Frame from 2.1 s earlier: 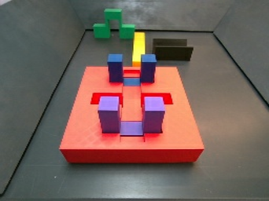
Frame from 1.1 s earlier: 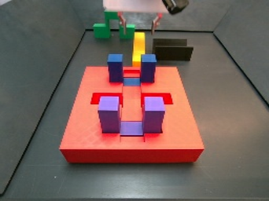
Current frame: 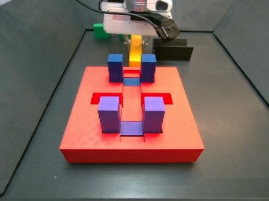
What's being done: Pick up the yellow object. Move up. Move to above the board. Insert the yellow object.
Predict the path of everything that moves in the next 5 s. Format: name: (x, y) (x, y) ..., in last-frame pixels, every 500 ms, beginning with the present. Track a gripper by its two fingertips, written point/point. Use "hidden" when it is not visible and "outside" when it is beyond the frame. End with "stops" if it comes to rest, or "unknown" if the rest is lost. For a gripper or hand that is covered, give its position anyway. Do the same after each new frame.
yellow bar: (136, 50) (134, 50) (135, 50) (136, 47) (137, 32) (139, 3) hidden hidden hidden hidden (128, 21)
gripper: (143, 53)/(128, 52) (140, 53)/(129, 52) (140, 53)/(129, 52) (142, 53)/(131, 53) (143, 40)/(131, 40) outside outside outside outside outside (139, 18)/(115, 17)

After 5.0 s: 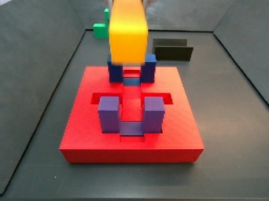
yellow bar: (128, 21) (129, 57) (136, 70) (133, 73) (132, 75) (130, 76) (129, 81) (131, 87) (132, 93) (132, 99) (132, 103)
gripper: (139, 18)/(115, 17) (139, 55)/(117, 54) (144, 68)/(124, 68) (141, 70)/(122, 70) (141, 70)/(122, 70) (140, 71)/(121, 71) (138, 76)/(119, 75) (140, 82)/(121, 81) (142, 87)/(124, 86) (140, 94)/(122, 92) (140, 97)/(122, 96)

